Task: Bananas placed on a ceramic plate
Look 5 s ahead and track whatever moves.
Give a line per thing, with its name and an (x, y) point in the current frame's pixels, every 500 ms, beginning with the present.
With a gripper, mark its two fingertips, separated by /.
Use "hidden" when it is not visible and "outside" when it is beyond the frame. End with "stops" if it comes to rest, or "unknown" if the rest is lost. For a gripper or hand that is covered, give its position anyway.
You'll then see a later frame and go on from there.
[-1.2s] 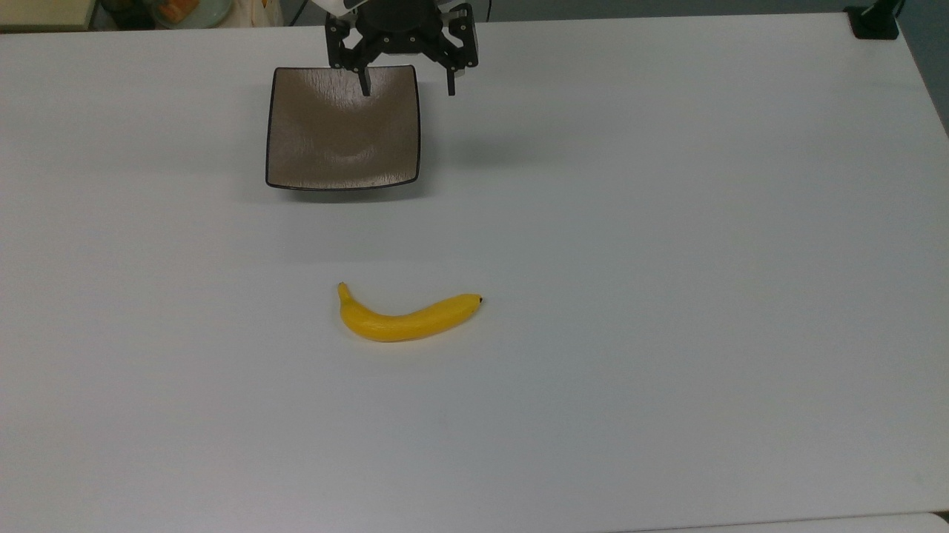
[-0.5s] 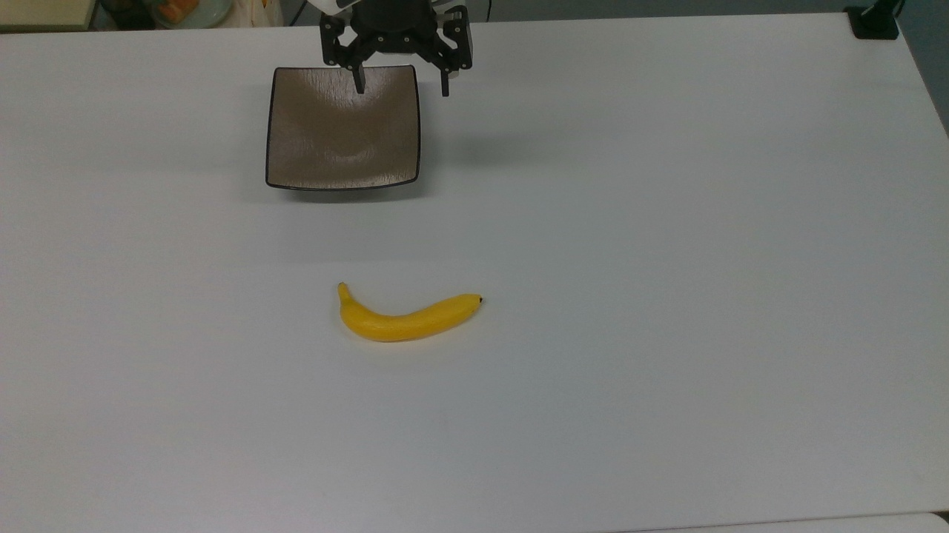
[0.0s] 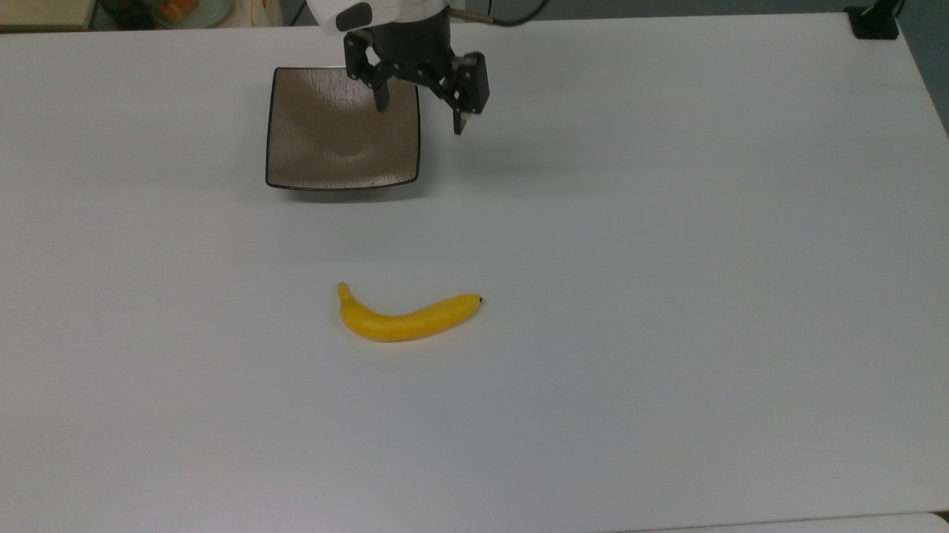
yellow banana: (406, 323) (406, 323) (406, 323) (406, 322) (399, 323) (386, 331) (367, 293) (345, 239) (327, 174) (335, 159) (338, 154)
gripper: (386, 105)/(455, 125) (394, 171)/(449, 205) (381, 252)/(425, 292) (378, 292)/(419, 333) (383, 305)/(416, 338) (392, 325)/(405, 338) (376, 317)/(390, 330) (353, 222)/(372, 233) (340, 134)/(362, 140) (313, 104)/(368, 113) (312, 98)/(383, 109)

